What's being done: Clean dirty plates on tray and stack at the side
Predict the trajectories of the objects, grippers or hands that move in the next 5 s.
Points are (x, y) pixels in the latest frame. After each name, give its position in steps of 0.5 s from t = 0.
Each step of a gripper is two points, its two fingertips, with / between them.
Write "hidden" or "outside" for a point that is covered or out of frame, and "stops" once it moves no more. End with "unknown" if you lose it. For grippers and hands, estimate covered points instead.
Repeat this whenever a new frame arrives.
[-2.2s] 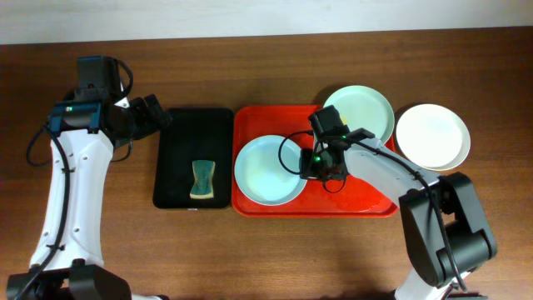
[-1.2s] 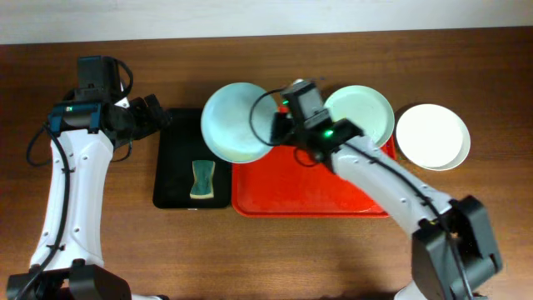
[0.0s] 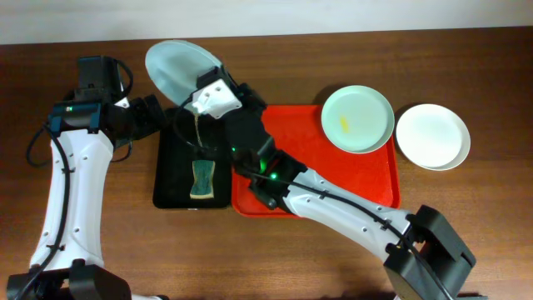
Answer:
light blue plate: (185, 75) (186, 69) (198, 82) (249, 103) (338, 111) (427, 119) (430, 127) (433, 136) stops
right gripper: (208, 84)/(214, 84) (208, 78)/(215, 75) (216, 90)/(223, 88) (265, 110)/(272, 110) (360, 120)/(366, 122) (456, 131)/(461, 134) (432, 126)/(438, 130) (409, 122)/(415, 127) (388, 116)/(396, 122) (382, 112)/(390, 117) (381, 115)/(389, 119)

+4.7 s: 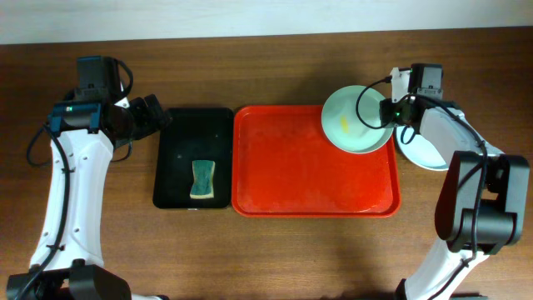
light green plate: (357, 119) (357, 119) (353, 122) (328, 137) (304, 155) (292, 167) stops
left gripper: (170, 122)/(160, 105) (170, 122)/(160, 105) (170, 122)/(160, 105) (170, 122)/(160, 105) (170, 122)/(160, 105) (170, 122)/(160, 105) (170, 122)/(160, 105) (170, 122)/(160, 105) (182, 152)/(162, 147) (201, 168)/(176, 167) (205, 170)/(180, 169)
right gripper: (381, 113)/(389, 118) (381, 116)/(389, 120) (379, 118)/(386, 121) (358, 131)/(363, 133) (336, 146)/(340, 149) (324, 157)/(329, 161) (322, 160)/(329, 165) (318, 163)/(326, 166) stops

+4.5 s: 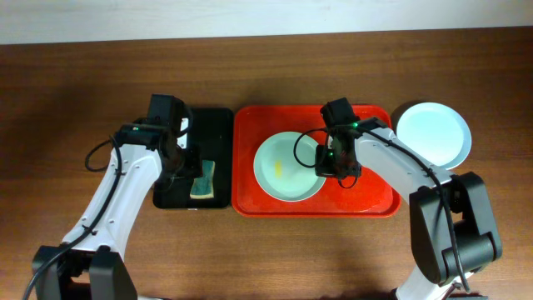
green and yellow sponge: (202, 179) (202, 179) (202, 179) (202, 179) (202, 179) (201, 180) (195, 153) (190, 129) (192, 140) (195, 150) (195, 146)
left gripper: (201, 168)/(176, 167) (205, 170)/(180, 169) (210, 173)/(185, 171) (213, 175)/(189, 173) (213, 177)/(192, 176) (210, 177)/(192, 176) (204, 153)/(187, 152) (199, 132)/(183, 130) (201, 141)/(185, 139) (203, 150)/(188, 149) (203, 146)/(188, 145)

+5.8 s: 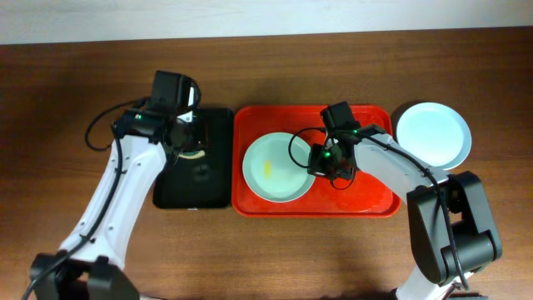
green and yellow sponge: (192, 140) (236, 151) (265, 161) (271, 169) (266, 153) (269, 166) (272, 163) (227, 157) (197, 177) (198, 186) (198, 177)
left gripper: (202, 141)/(185, 139) (245, 149)/(229, 147) (274, 156)/(257, 155) (280, 163)/(263, 162) (276, 150)/(259, 148) (278, 161)/(261, 159) (280, 158)/(263, 156) (237, 155)/(220, 153) (205, 173)/(189, 173) (206, 183)/(190, 182) (207, 174)/(191, 174)

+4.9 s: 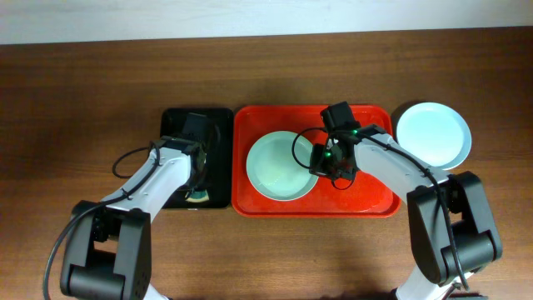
green and yellow sponge: (198, 186) (216, 159) (250, 162) (262, 167) (262, 163) (277, 171) (266, 165) (279, 171) (219, 152) (212, 161) (206, 171)
left gripper: (207, 183)/(191, 182) (225, 156)/(208, 155) (259, 159)/(243, 158) (271, 164)/(254, 163) (272, 161)/(255, 160) (284, 167)/(268, 165) (276, 161)/(259, 159) (288, 167)/(272, 166) (228, 149)/(212, 148) (221, 159)/(205, 157) (215, 168)/(198, 167)

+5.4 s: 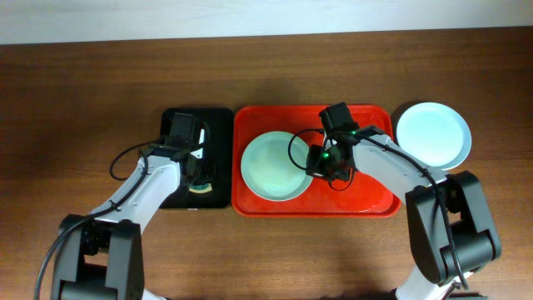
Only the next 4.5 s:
light green plate: (277, 166) (277, 166) (277, 166) (277, 166) (281, 167) (285, 147) (259, 133) (226, 137) (218, 118) (202, 105)
left gripper: (209, 176)/(193, 175) (198, 158)/(181, 154) (186, 139)/(170, 133) (171, 126)/(159, 109) (167, 123)/(157, 104) stops
right gripper: (306, 163)/(312, 165) (306, 163)/(312, 165) (306, 163)/(312, 165) (306, 163)/(312, 166) (311, 165)/(316, 167) (319, 144)/(324, 146) (291, 131)/(296, 133) (253, 143)/(259, 146) (244, 127)/(250, 129) (227, 112)/(233, 114)

